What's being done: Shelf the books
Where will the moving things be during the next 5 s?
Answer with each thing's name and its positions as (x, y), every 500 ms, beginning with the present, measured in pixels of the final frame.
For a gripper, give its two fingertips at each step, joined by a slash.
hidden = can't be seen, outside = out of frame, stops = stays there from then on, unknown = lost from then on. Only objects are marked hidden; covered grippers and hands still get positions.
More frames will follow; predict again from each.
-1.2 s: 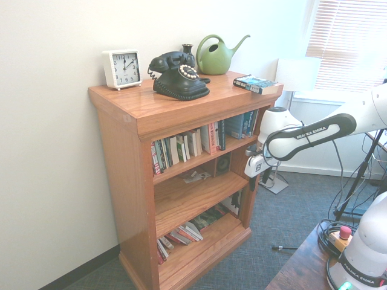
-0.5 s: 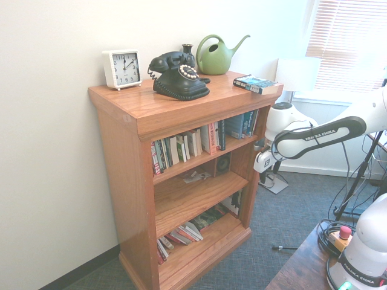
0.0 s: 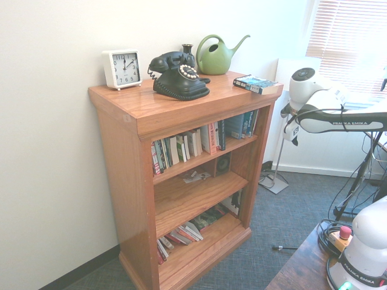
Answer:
blue paperback book: (256, 85) (256, 85) hidden hidden hidden (256, 85) (257, 84) (260, 83) (266, 82) (266, 92) (260, 110)
robot gripper: (297, 146)/(305, 138) (300, 111)/(306, 98) (289, 100)/(295, 84) (281, 99)/(287, 81) (277, 97)/(282, 78) (274, 95)/(278, 78) (273, 92)/(276, 82) (273, 90)/(276, 82) (268, 86)/(273, 81) (264, 95)/(269, 91) (259, 113)/(264, 109)

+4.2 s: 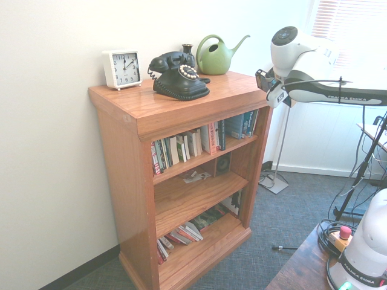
blue paperback book: (269, 82) (264, 99) (258, 117) (253, 134) (244, 135) (237, 135) (232, 135) (228, 132) (225, 130) stops
robot gripper: (267, 85)/(272, 80) (262, 102)/(267, 98) (257, 120)/(262, 116) (252, 137)/(256, 134) (242, 138)/(247, 134) (235, 137)/(240, 134) (230, 138)/(235, 134) (226, 134)/(231, 130) (222, 132)/(227, 129) (221, 133)/(226, 129) (219, 134)/(229, 128)

